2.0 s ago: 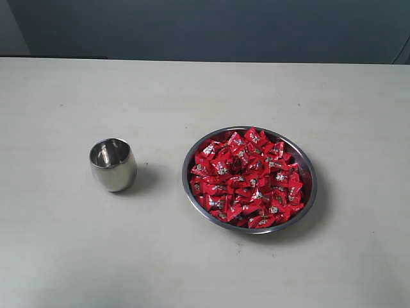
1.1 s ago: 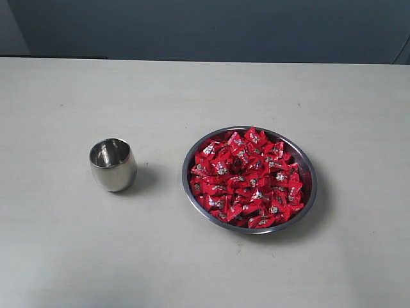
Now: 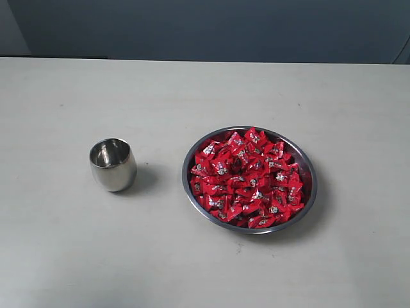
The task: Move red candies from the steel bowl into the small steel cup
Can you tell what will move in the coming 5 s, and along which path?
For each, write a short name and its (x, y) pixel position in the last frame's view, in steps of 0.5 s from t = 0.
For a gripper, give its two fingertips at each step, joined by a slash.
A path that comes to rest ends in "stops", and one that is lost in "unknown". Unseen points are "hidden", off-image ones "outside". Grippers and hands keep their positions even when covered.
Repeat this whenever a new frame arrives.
robot's right gripper: outside outside outside outside outside outside outside outside (398, 95)/outside (342, 132)/(370, 132) (284, 138)/(308, 132)

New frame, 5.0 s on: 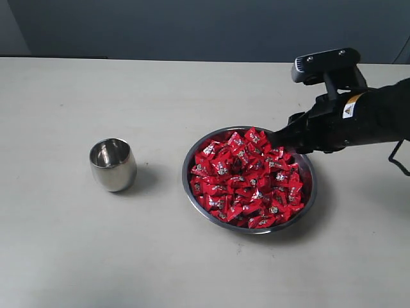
robot's right gripper: (284, 138)/(308, 132) (263, 161)/(285, 154) (254, 177)/(276, 170) (254, 181)/(275, 174) (252, 179)/(273, 172) (252, 180)/(273, 172) (254, 181)/(274, 173) (255, 182)/(276, 173) (255, 182)/(276, 173) (256, 187)/(276, 180) (261, 185)/(271, 182)

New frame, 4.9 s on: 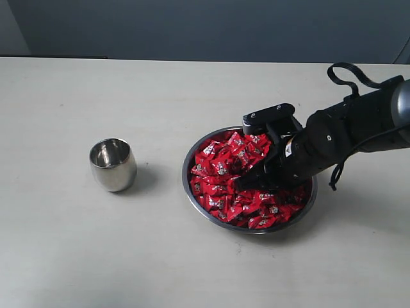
robot's right gripper: (261, 185)/(271, 181) (261, 176)/(271, 172) (261, 143)/(272, 139) (259, 101)/(270, 96) (237, 77)/(248, 71) (226, 86)/(236, 80) (200, 84)/(209, 78) (171, 90)/(180, 84) (141, 114)/(150, 107) (101, 131)/(110, 124) (94, 132)/(102, 126)

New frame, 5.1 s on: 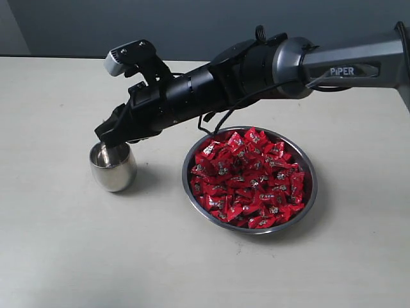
robot's right gripper: (95, 136)/(103, 130) (101, 131)/(109, 125) (99, 140)/(114, 131) (99, 144)/(114, 135) (116, 129)/(129, 120) (176, 91)/(189, 85) (239, 70)/(251, 66) (290, 91)/(303, 88) (301, 141)/(315, 139) (292, 149)/(305, 146) (289, 151)/(302, 146)

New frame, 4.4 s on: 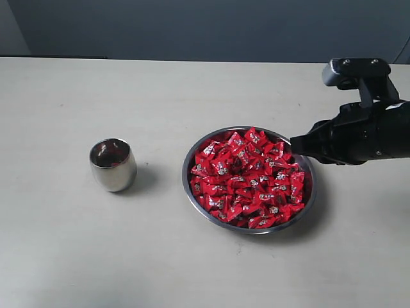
robot's right gripper: (296, 147)/(309, 144) (288, 154)/(301, 150) (288, 163)/(302, 158) (262, 174)/(275, 172) (263, 160)/(281, 157) (264, 180)/(283, 177) (264, 186)/(283, 184) (267, 191)/(286, 189) (260, 193)/(279, 191) (260, 197)/(278, 195) (256, 197)/(274, 196)

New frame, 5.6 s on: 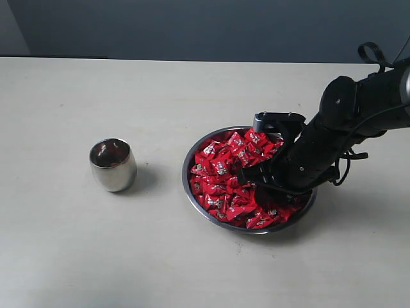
robot's right gripper: (256, 202)/(274, 200) (254, 203)/(272, 202) (258, 203)/(267, 203) (261, 190)/(261, 190) (261, 184)/(262, 184) (263, 182)/(263, 182) (264, 186)/(264, 186) (257, 190)/(270, 189) (258, 198)/(271, 197) (253, 183)/(266, 181) (257, 184)/(270, 182)

